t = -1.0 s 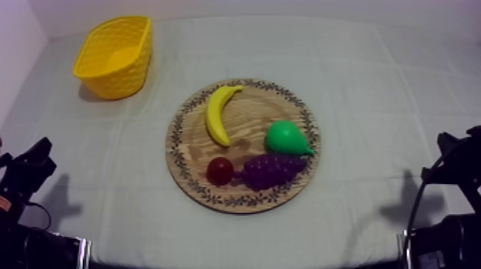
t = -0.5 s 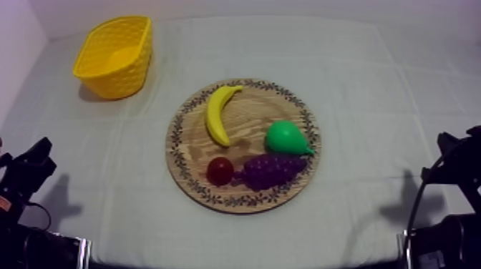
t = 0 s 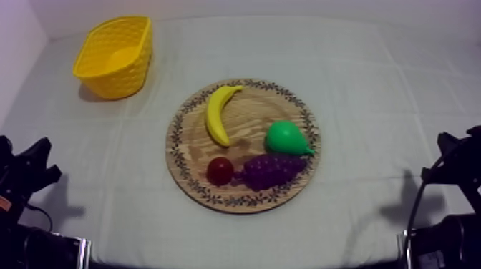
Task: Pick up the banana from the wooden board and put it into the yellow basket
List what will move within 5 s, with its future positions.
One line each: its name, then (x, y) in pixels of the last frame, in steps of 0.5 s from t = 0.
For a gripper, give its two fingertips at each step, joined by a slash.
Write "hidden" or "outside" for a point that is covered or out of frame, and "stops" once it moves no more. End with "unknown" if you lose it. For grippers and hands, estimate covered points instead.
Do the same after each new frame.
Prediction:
robot's left gripper: (49, 143)/(49, 143) (48, 143)/(48, 143) (48, 143)/(48, 143) (44, 112)/(44, 112) (85, 32)/(85, 32) (165, 44)/(165, 44) (172, 92)/(194, 90) (176, 103)/(210, 103) (184, 103)/(218, 102) (200, 113)/(230, 113) (210, 116)/(230, 117)

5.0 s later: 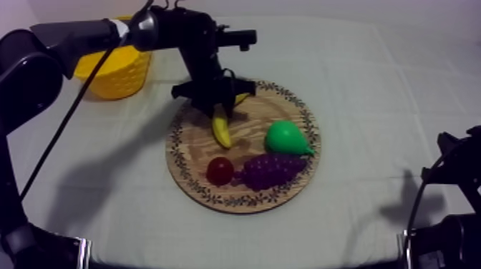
yellow banana: (223, 117) (212, 84) (167, 32) (96, 19) (105, 37) (113, 55) (117, 59) (120, 62) stops
robot's left gripper: (210, 116)/(230, 117) (209, 100)/(226, 101) (144, 20)/(162, 17) (88, 26)/(102, 22) (99, 48)/(113, 45) (99, 50)/(117, 47) (86, 40)/(88, 40) (55, 56)/(55, 56) (47, 123)/(47, 123) (54, 146)/(54, 146) (53, 142)/(53, 142)

